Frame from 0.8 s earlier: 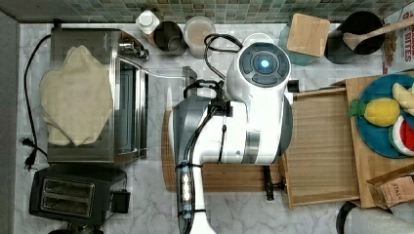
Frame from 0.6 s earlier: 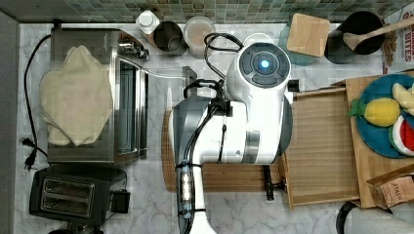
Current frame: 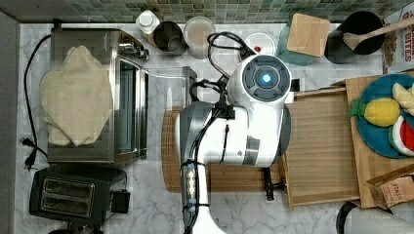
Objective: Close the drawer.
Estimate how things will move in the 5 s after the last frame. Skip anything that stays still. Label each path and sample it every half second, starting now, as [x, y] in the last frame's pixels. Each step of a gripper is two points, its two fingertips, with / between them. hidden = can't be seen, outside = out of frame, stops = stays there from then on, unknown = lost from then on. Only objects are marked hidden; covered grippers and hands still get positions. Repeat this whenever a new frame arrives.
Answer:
wooden drawer with black handle: [315, 147] [315, 147] [315, 147] [315, 147] [315, 147] [315, 147] [318, 147] [329, 146] [356, 143] [379, 140] [383, 139]
gripper: [239, 103]/[235, 99] [234, 121]/[228, 119] [234, 124]/[228, 124] [236, 133]/[231, 133] [237, 141]/[232, 142] [246, 145]/[241, 146] [263, 148]/[258, 149] [273, 147]/[268, 148] [298, 141]/[293, 141] [324, 139]/[319, 139] [327, 138]/[322, 139]

